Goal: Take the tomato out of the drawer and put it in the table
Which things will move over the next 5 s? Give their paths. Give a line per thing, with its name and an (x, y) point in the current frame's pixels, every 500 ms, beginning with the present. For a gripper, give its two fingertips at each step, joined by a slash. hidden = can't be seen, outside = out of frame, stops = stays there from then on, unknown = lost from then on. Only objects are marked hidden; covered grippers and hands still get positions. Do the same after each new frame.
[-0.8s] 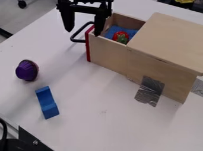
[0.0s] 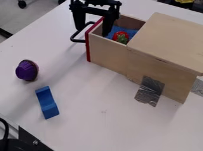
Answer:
red toy tomato: (121, 38) (121, 38) (121, 38) (121, 38) (121, 38) (121, 38) (121, 38) (118, 38) (115, 32) (112, 26) (103, 27)
black robot gripper: (81, 31)/(104, 37) (91, 33)/(114, 39) (98, 32)/(121, 39) (101, 29)/(124, 35) (105, 29)/(127, 34) (106, 30)/(128, 36) (105, 35)/(127, 42) (105, 38)/(126, 44) (103, 33)/(123, 38) (101, 29)/(121, 33) (91, 31)/(111, 35)

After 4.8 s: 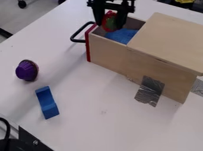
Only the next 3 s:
red toy tomato: (111, 22) (92, 34) (73, 46) (74, 62) (79, 74) (80, 75) (81, 78)
black robot gripper: (99, 26)/(119, 29) (79, 38)/(100, 42) (60, 49)/(81, 55) (62, 66)/(82, 72) (68, 77)/(86, 82) (69, 78)/(87, 84) (69, 79)/(88, 85)

